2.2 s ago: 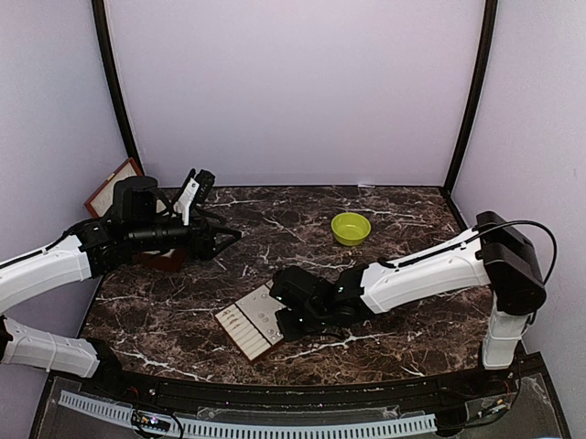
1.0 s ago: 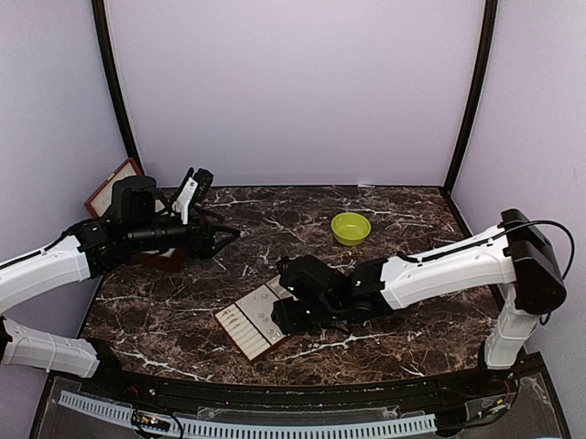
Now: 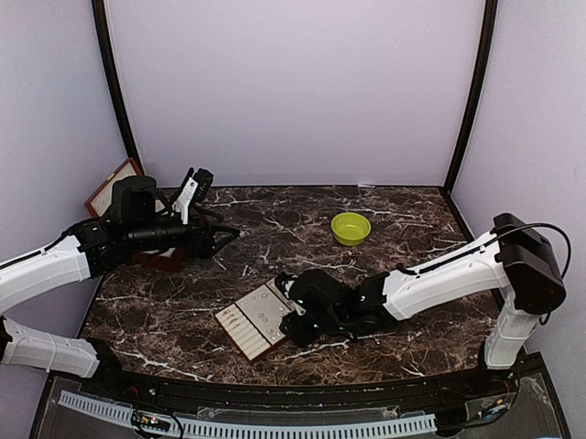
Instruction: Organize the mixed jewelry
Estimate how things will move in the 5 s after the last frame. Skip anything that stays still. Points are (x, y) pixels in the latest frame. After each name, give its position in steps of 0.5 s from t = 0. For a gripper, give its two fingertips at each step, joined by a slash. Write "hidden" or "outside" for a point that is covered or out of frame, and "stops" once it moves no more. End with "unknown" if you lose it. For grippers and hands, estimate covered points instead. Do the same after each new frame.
robot's right gripper: (281, 330)/(294, 322) (282, 330)/(289, 325) (281, 328)/(286, 325) (281, 327)/(283, 325) (280, 325)/(281, 325) (279, 325)/(280, 324) (274, 324)/(282, 319) (276, 311)/(301, 304) (283, 323)/(299, 320) (283, 329)/(294, 326) (284, 330)/(291, 328)

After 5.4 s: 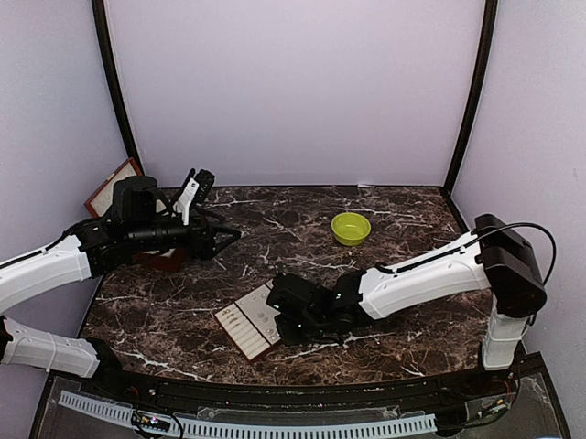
robot's left gripper: (225, 220)/(240, 235) (225, 220)/(240, 235) (226, 221)/(240, 236) (262, 259)/(271, 274) (276, 286)/(282, 297) (281, 295)/(285, 302) (282, 297)/(284, 301) (283, 301)/(283, 301) (284, 290)/(284, 290) (273, 275)/(273, 276) (260, 267)/(260, 268)
robot's right gripper: (283, 328)/(288, 327) (283, 326)/(287, 325) (286, 326)/(289, 325) (290, 303)/(293, 302) (293, 291)/(296, 290) (289, 291)/(292, 290) (285, 293)/(288, 292) (283, 295)/(286, 293) (280, 291)/(301, 283) (293, 281)/(315, 279) (275, 268)/(282, 272)

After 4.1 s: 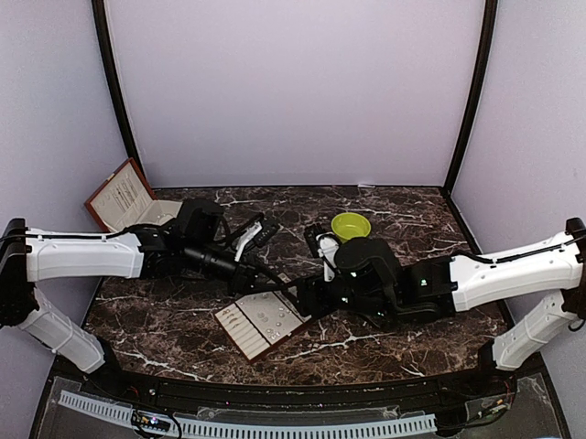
robot's left gripper: (283, 286)/(283, 287) (268, 272)/(268, 273) (260, 268)/(260, 268) (259, 269)/(259, 270) (259, 270)/(259, 270) stops
robot's right gripper: (281, 290)/(305, 281) (294, 277)/(312, 278) (269, 266)/(276, 268) (257, 265)/(264, 265) (256, 268)/(261, 268) (256, 268)/(261, 267) (257, 266)/(263, 265) stops

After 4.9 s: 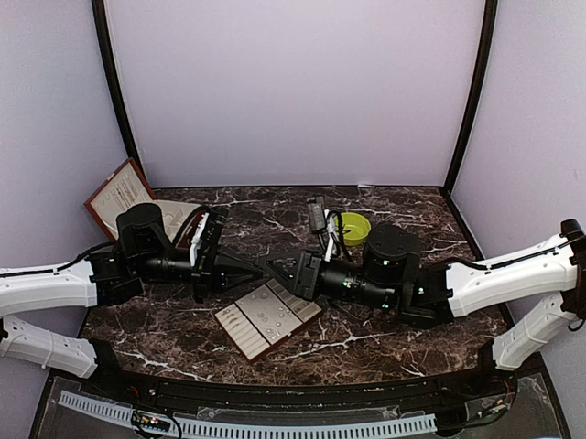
robot's left gripper: (262, 274)/(262, 274) (262, 273)/(262, 274) (262, 273)/(261, 273) (262, 271)/(262, 272) (264, 274)/(264, 275) (259, 257)/(260, 275) (261, 261)/(263, 280) (266, 265)/(270, 283) (268, 270)/(272, 288) stops
robot's right gripper: (259, 262)/(263, 262) (257, 260)/(262, 260) (255, 264)/(259, 264) (257, 263)/(260, 263) (260, 256)/(261, 256) (267, 261)/(269, 260) (268, 262)/(271, 262) (325, 312)/(327, 312) (324, 331)/(327, 331) stops

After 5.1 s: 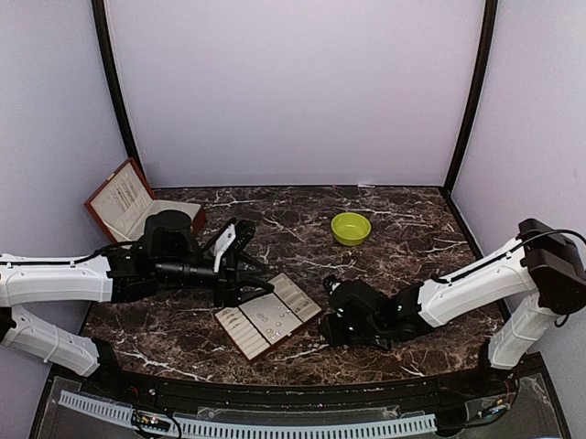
robot's left gripper: (268, 271)/(272, 289) (269, 271)/(273, 290) (269, 272)/(273, 290) (268, 264)/(272, 282) (263, 257)/(270, 271) (257, 262)/(266, 271) (257, 263)/(266, 272) (258, 263)/(266, 272) (252, 266)/(260, 273) (239, 260)/(246, 266) (236, 265)/(243, 272)
robot's right gripper: (319, 329)/(328, 327) (315, 332)/(325, 329) (320, 333)/(326, 331) (322, 328)/(323, 328) (321, 328)/(327, 327) (322, 333)/(329, 332) (324, 333)/(327, 333) (325, 333)/(325, 333) (325, 320)/(325, 320) (310, 310)/(310, 310) (302, 313)/(302, 313)

